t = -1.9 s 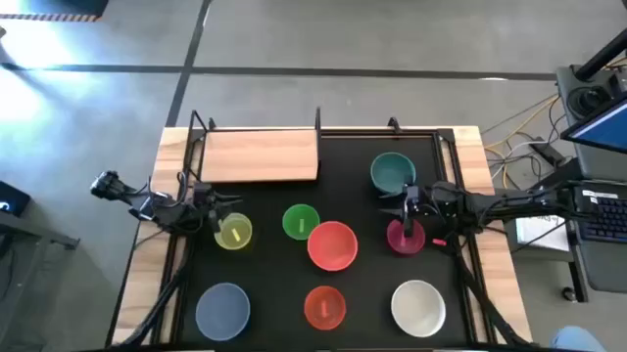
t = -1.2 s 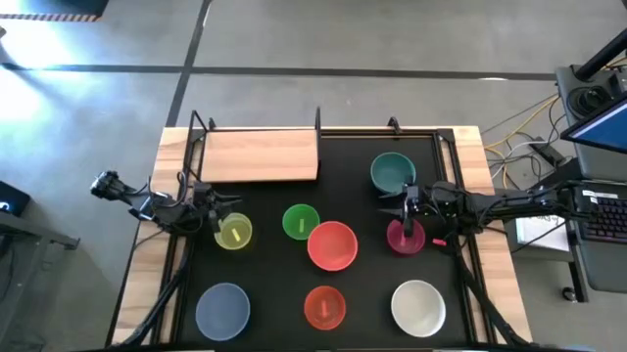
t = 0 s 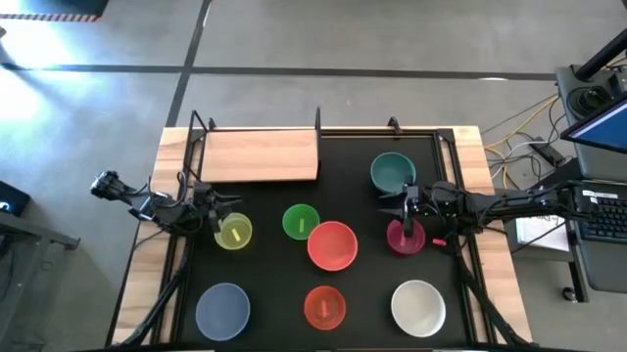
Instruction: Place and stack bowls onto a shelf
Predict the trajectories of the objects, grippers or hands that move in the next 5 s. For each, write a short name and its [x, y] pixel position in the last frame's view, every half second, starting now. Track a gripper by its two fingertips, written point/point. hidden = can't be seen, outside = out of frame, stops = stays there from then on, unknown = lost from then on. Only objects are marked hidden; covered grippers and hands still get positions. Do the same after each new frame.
left gripper: [243, 200]/[241, 197] [243, 200]/[241, 197] [243, 200]/[241, 197] [243, 200]/[241, 197] [243, 200]/[241, 197] [243, 200]/[241, 197] [243, 201]/[241, 197] [244, 202]/[242, 198] [244, 204]/[242, 199] [245, 205]/[243, 200] [250, 212]/[247, 205]

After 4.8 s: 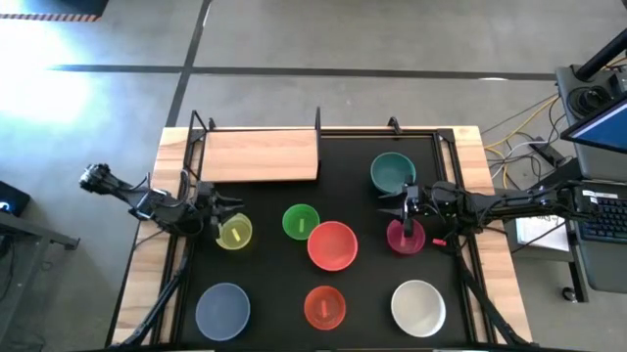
green translucent cup: [301, 222] [301, 222] [301, 222] [301, 222] [301, 222] [301, 222] [291, 216] [283, 209] [264, 193] [242, 173] [224, 157]
left gripper: [246, 205]/[243, 200] [256, 222]/[254, 212] [266, 240]/[264, 224] [276, 242]/[275, 224] [285, 240]/[284, 223] [292, 238]/[291, 225] [287, 231]/[286, 226] [278, 224]/[277, 220] [261, 207]/[260, 203] [243, 186]/[241, 182] [230, 172]/[227, 168]

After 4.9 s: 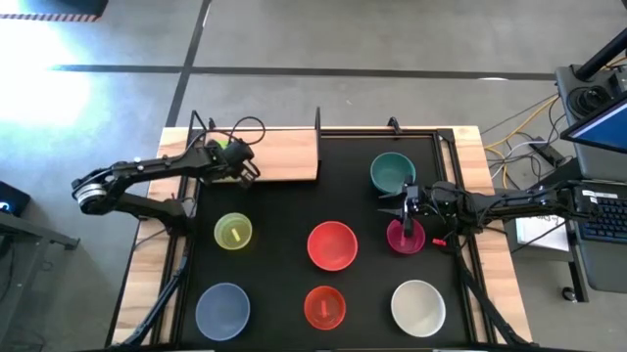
left gripper: [228, 170]/[225, 166] [239, 181]/[235, 173] [249, 192]/[244, 181] [260, 208]/[255, 194] [272, 231]/[268, 217] [281, 231]/[277, 219] [283, 231]/[281, 220] stops
right gripper: [378, 198]/[377, 209] [378, 198]/[377, 209] [378, 198]/[377, 209] [378, 198]/[377, 209] [378, 198]/[377, 209] [378, 196]/[377, 207] [373, 196]/[372, 205] [370, 199]/[370, 207] [378, 213]/[379, 224] [386, 227]/[387, 241] [389, 229]/[390, 242]

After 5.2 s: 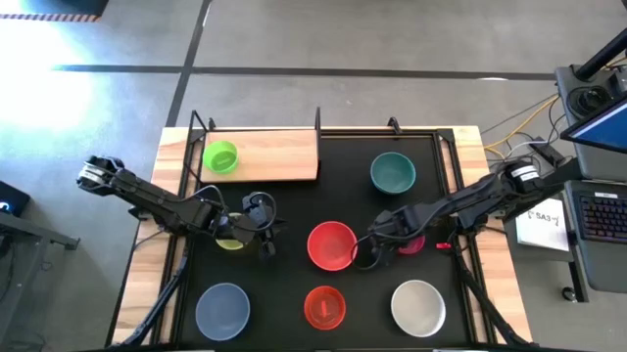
pink translucent cup: [406, 236] [408, 235] [395, 257] [377, 268] [359, 278] [344, 287] [343, 290] [338, 293] [331, 294] [330, 288] [330, 263]
left gripper: [286, 229]/[287, 221] [286, 229]/[287, 221] [284, 230]/[285, 221] [289, 252]/[292, 241] [293, 274]/[300, 261] [302, 293]/[310, 279] [317, 299]/[323, 286] [316, 303]/[324, 290] [313, 306]/[318, 296] [315, 301]/[317, 296] [317, 276]/[319, 271]
right gripper: [390, 230]/[392, 242] [393, 232]/[394, 237] [382, 248]/[384, 253] [373, 258]/[375, 263] [364, 269]/[367, 273] [356, 277]/[359, 281] [355, 280]/[358, 284] [352, 283]/[355, 288] [346, 284]/[352, 293] [344, 277]/[353, 292] [348, 250]/[355, 266]

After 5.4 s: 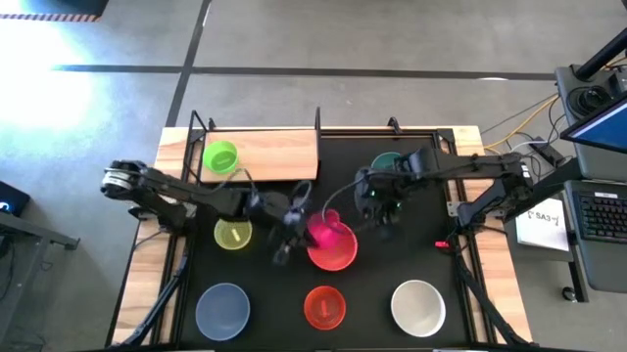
pink translucent cup: [326, 229] [272, 164] [231, 144] [221, 145] [220, 152] stops
left gripper: [313, 243]/[315, 239] [266, 179]/[265, 175] [233, 158]/[230, 154] [226, 160]/[223, 156] [228, 165]/[225, 161] [228, 167]/[222, 160] [227, 166]/[218, 157] [237, 169]/[229, 159] [242, 215]/[235, 204] [245, 233]/[238, 223] [248, 240]/[242, 233]
right gripper: [355, 213]/[358, 231] [373, 181]/[376, 198] [386, 182]/[388, 198] [393, 186]/[395, 202] stops

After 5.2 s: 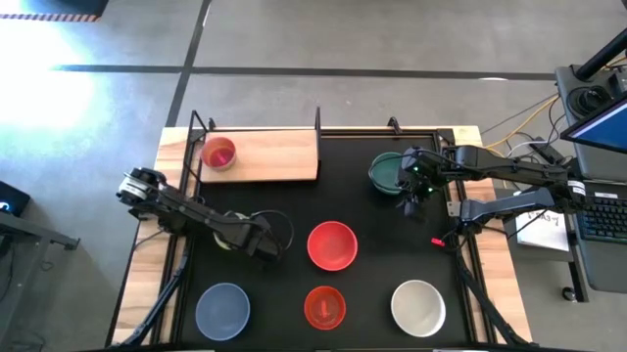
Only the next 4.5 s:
yellow translucent cup: [233, 232] [239, 213] [244, 194] [223, 152] [214, 146] [215, 149] [217, 153] hidden [217, 153] [217, 153]
left gripper: [250, 243]/[243, 237] [255, 224]/[249, 219] [260, 204]/[255, 201] [239, 163]/[235, 159] [230, 157]/[226, 153] [231, 160]/[225, 154] [232, 162]/[224, 155] [248, 163]/[238, 154] [259, 216]/[250, 206] [257, 257]/[250, 245]
right gripper: [395, 190]/[396, 206] [395, 190]/[396, 206] [396, 190]/[397, 206] [396, 190]/[397, 206] [396, 190]/[397, 206] [396, 190]/[397, 206] [396, 190]/[397, 206] [391, 198]/[392, 212] [377, 221]/[378, 235] [364, 248]/[366, 262]

